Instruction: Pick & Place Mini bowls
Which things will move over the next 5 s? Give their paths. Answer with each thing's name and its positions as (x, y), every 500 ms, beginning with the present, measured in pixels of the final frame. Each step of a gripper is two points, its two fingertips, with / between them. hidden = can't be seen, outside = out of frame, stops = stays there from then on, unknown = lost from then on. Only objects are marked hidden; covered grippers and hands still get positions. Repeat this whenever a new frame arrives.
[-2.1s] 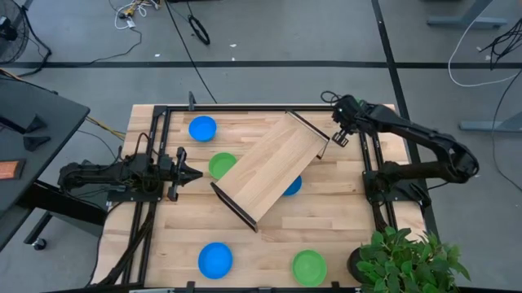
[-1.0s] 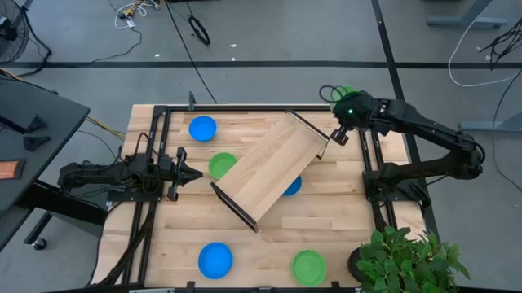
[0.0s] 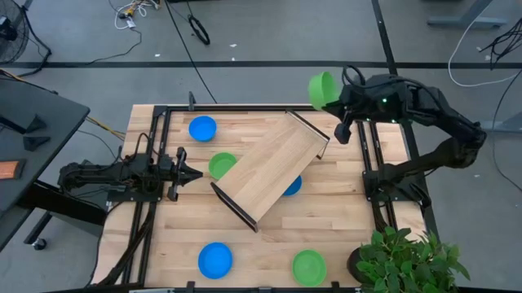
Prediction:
green mini bowl: (324, 91) (305, 103) (298, 120) (293, 134) (295, 138) stops
robot's right gripper: (324, 107)/(324, 107) (310, 121)/(310, 121) (305, 139)/(305, 139) (304, 146)/(304, 146) (306, 148)/(306, 148) stops

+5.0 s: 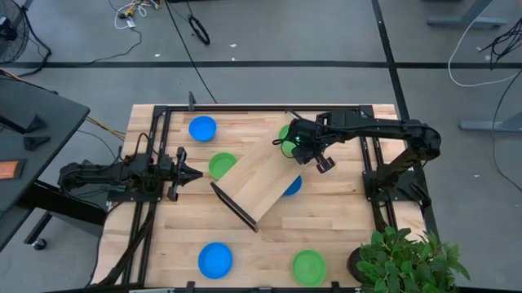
green mini bowl: (294, 138) (294, 138) (294, 138) (295, 138) (297, 138) (291, 147) (282, 157) (279, 157) (281, 153) (290, 143) (292, 144)
robot's right gripper: (303, 151)/(303, 151) (303, 151)/(303, 151) (303, 151)/(303, 151) (303, 151)/(303, 151) (305, 151)/(305, 151) (302, 157)/(302, 157) (294, 169)/(294, 169) (290, 169)/(290, 169) (293, 166)/(293, 166) (299, 156)/(299, 156) (301, 156)/(301, 156)

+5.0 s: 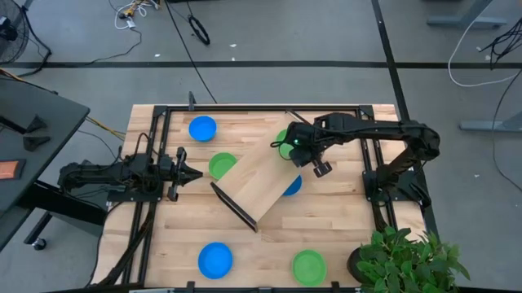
robot's right gripper: (301, 156)/(301, 156) (302, 155)/(302, 155) (303, 156)/(303, 155) (304, 158)/(302, 153) (310, 155)/(307, 147) (310, 173)/(306, 166) (311, 191)/(306, 184) (311, 201)/(306, 193) (316, 208)/(311, 202) (315, 211)/(311, 204) (312, 206)/(308, 200)

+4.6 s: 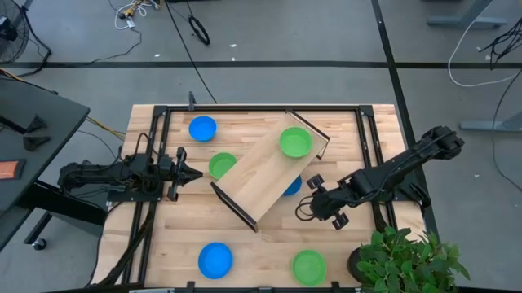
robot's right gripper: (314, 210)/(310, 204) (310, 203)/(306, 197) (303, 196)/(300, 190) (301, 189)/(298, 183) (301, 190)/(297, 185) (299, 189)/(295, 185) (298, 190)/(295, 187) (298, 189)/(296, 188) (297, 189)/(297, 188) (299, 189)/(299, 189) (301, 193)/(301, 193)

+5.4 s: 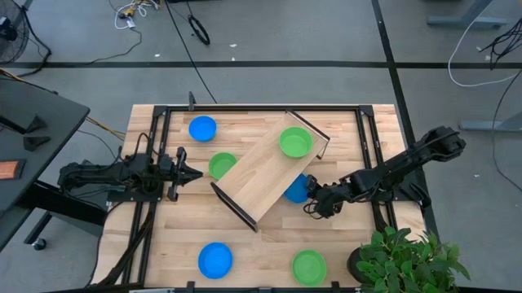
blue mini bowl: (297, 189) (297, 196) (300, 208) (301, 217) (294, 214) (287, 198) (284, 178) (282, 157) (276, 152) (268, 158) (263, 155)
robot's right gripper: (306, 196)/(306, 196) (308, 205)/(308, 205) (311, 217)/(311, 217) (318, 228)/(318, 228) (307, 227)/(307, 227) (299, 214)/(299, 214) (293, 196)/(293, 196) (295, 170)/(295, 170) (291, 167)/(291, 167) (282, 174)/(282, 174) (277, 174)/(277, 174)

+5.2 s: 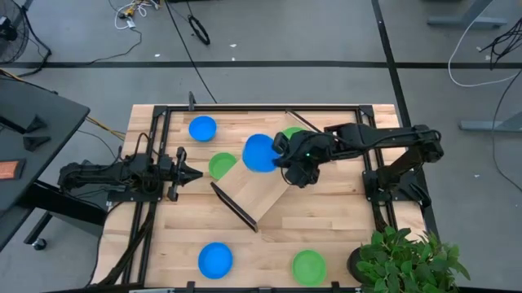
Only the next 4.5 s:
blue mini bowl: (261, 153) (259, 157) (263, 171) (262, 180) (261, 181) (259, 181) stops
robot's right gripper: (276, 165)/(276, 165) (273, 166)/(273, 166) (279, 179)/(279, 179) (278, 186)/(278, 186) (277, 188)/(277, 188) (276, 188)/(276, 188) (275, 186)/(275, 186) (273, 186)/(272, 185) stops

